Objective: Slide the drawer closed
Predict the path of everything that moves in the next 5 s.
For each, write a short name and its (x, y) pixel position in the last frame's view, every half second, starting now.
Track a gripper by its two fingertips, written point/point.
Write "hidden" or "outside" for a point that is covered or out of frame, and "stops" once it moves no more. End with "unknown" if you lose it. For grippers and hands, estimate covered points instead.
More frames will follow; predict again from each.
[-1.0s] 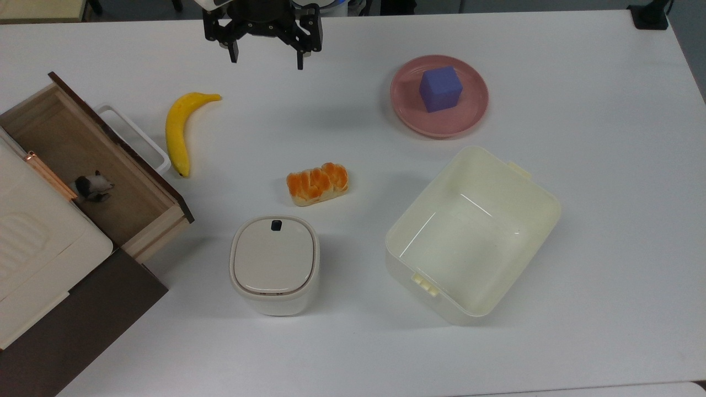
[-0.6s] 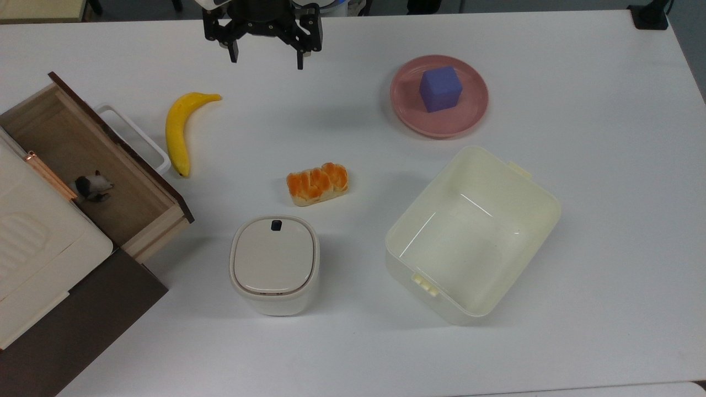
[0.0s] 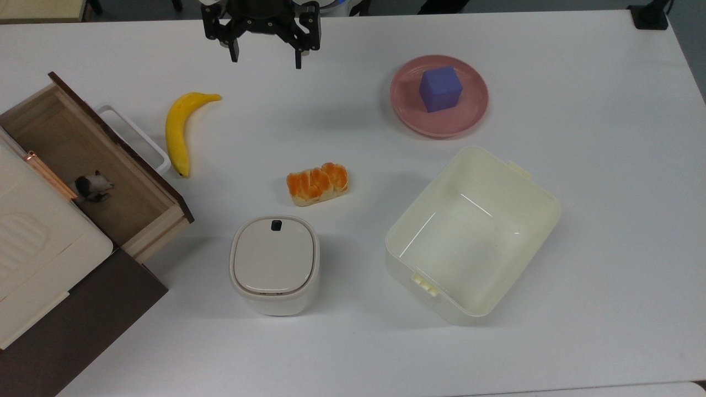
wooden drawer with white handle: (90, 176) (90, 176) (90, 176) (90, 176) (90, 176) (82, 181) (56, 200) (35, 216) (31, 221) stops
gripper: (238, 56)/(297, 62) (267, 64)/(271, 65) (259, 67)/(260, 67) (186, 76)/(187, 76) (172, 119)/(172, 119) (153, 146)/(153, 146) (123, 168)/(124, 168) (104, 187)/(104, 187) (101, 192)/(101, 193) (142, 208)/(143, 209) (245, 203)/(245, 204)

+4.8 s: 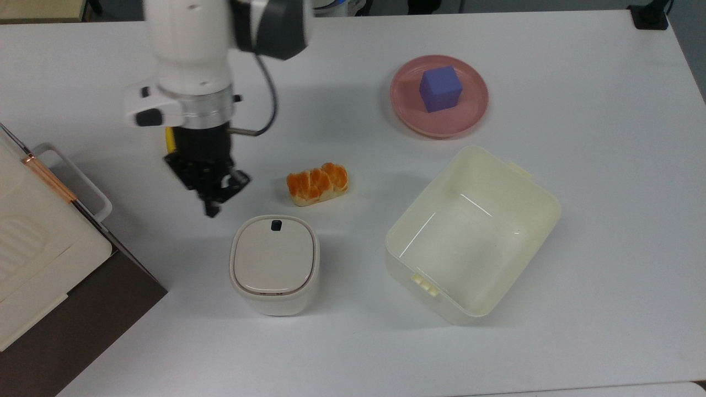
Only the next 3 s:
gripper: (211, 213)/(212, 213) (279, 158)/(280, 158) (275, 72)/(284, 73) (256, 55)/(301, 60) (251, 51)/(312, 57) stops

